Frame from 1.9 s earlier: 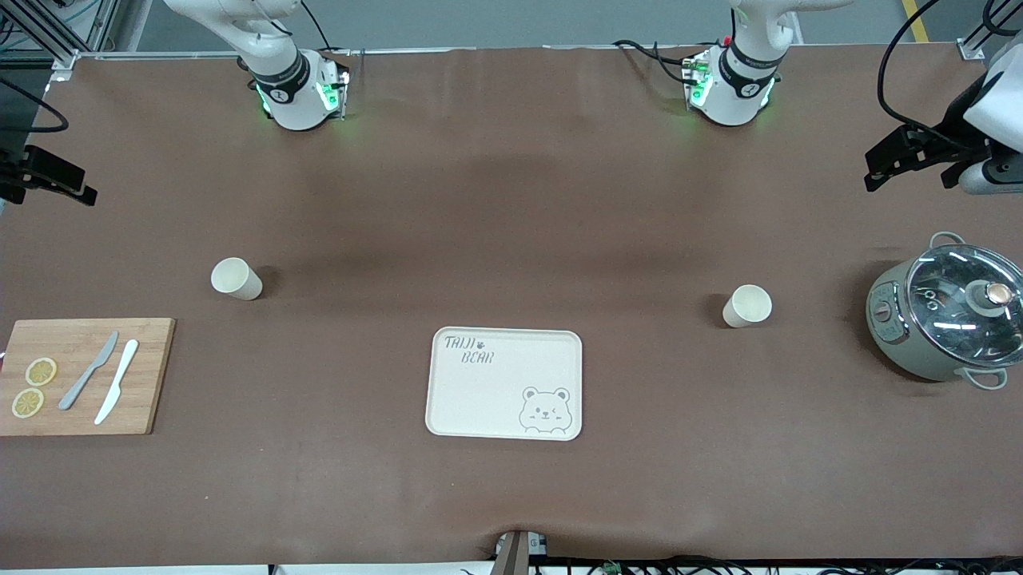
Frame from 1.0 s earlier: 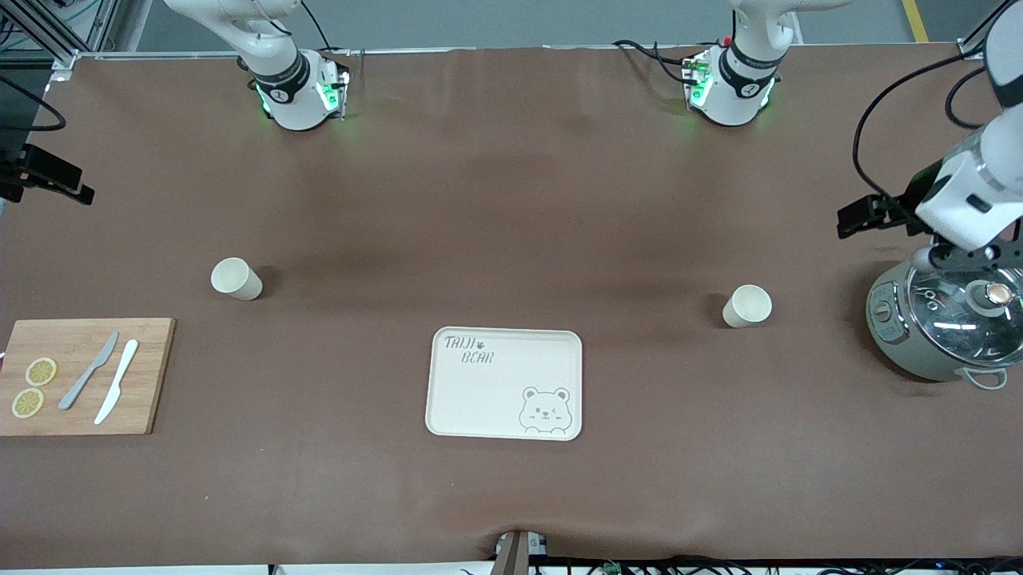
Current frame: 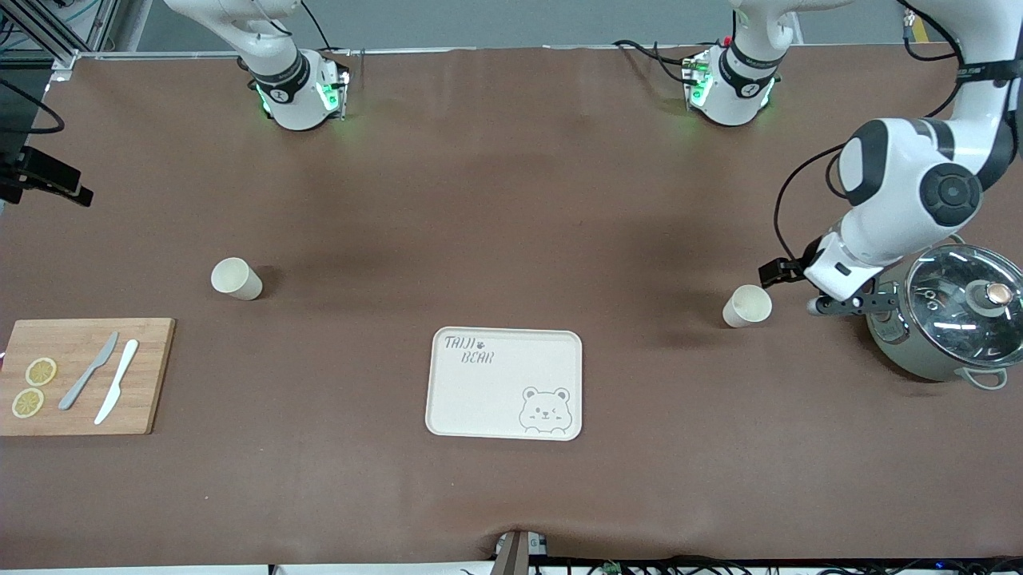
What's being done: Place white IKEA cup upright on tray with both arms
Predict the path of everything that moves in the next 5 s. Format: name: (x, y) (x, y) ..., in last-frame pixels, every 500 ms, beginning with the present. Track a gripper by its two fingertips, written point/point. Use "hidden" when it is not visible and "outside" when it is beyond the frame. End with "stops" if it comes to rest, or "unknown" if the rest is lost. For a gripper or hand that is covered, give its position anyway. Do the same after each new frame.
white cup: (746, 305) (746, 305) (746, 305) (746, 305) (729, 305) (684, 311) (620, 327) (568, 341) (553, 345) (551, 351) (553, 355)
robot's left gripper: (766, 284)/(813, 282) (748, 295)/(789, 293) (746, 304)/(777, 301) (758, 305)/(767, 304) (755, 308)/(757, 308) (707, 309)/(708, 309) (639, 329)/(640, 329) (571, 338)/(572, 338) (561, 340)/(563, 340) (562, 345)/(563, 345) (562, 352)/(569, 349)
robot's right gripper: (23, 198)/(88, 200) (25, 200)/(90, 202) (26, 201)/(91, 203) (30, 204)/(95, 206) (57, 227)/(116, 230) (109, 251)/(159, 256) (157, 262)/(201, 267) (188, 263)/(228, 268) (211, 269)/(232, 272) (225, 269)/(227, 269) (201, 269)/(202, 270)

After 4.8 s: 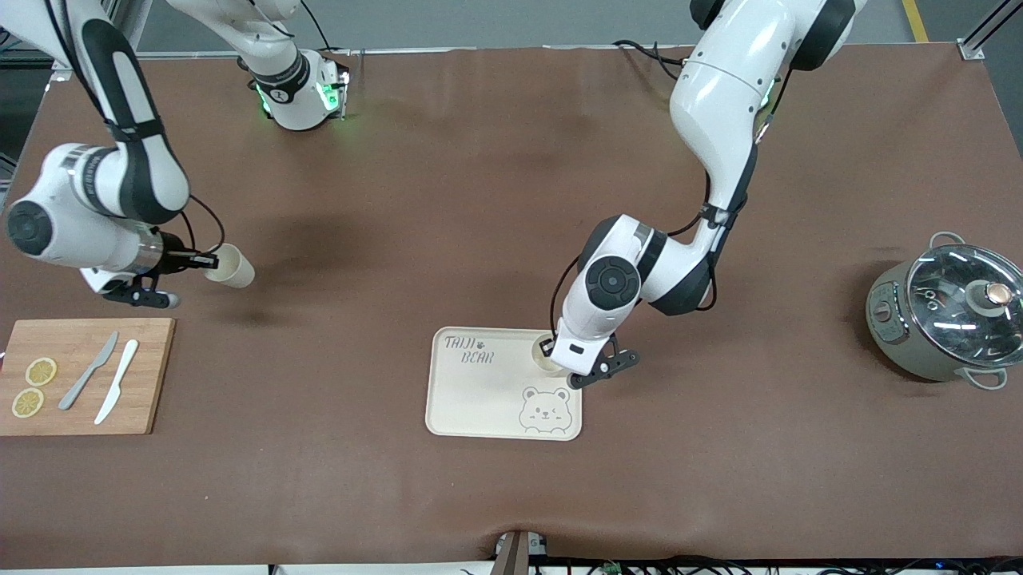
white cup: (229, 265) (252, 291) (301, 317) (386, 344) (433, 352) (456, 355) stops
robot's left gripper: (563, 349)/(565, 349) (553, 357)/(576, 347) (598, 349)/(646, 334) (695, 313)/(752, 301) (821, 262)/(886, 254) (879, 216)/(947, 213) (860, 184)/(926, 182) (855, 185)/(922, 184) stops
robot's right gripper: (214, 263)/(216, 263) (217, 282)/(218, 283) (279, 317)/(281, 318) (373, 334)/(375, 335) (440, 343)/(442, 344) (448, 345)/(452, 348) (437, 335)/(465, 358) (398, 326)/(433, 358) (287, 292)/(331, 321) (142, 267)/(199, 280) (64, 208)/(127, 214)

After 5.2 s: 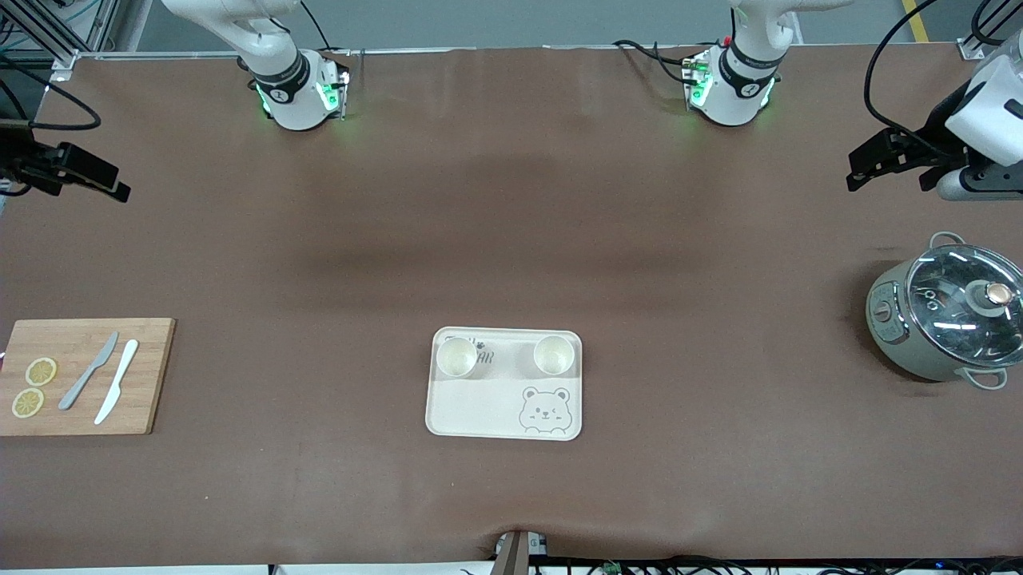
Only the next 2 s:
robot's right gripper: (64, 190)/(126, 195) (42, 193)/(110, 190) stops

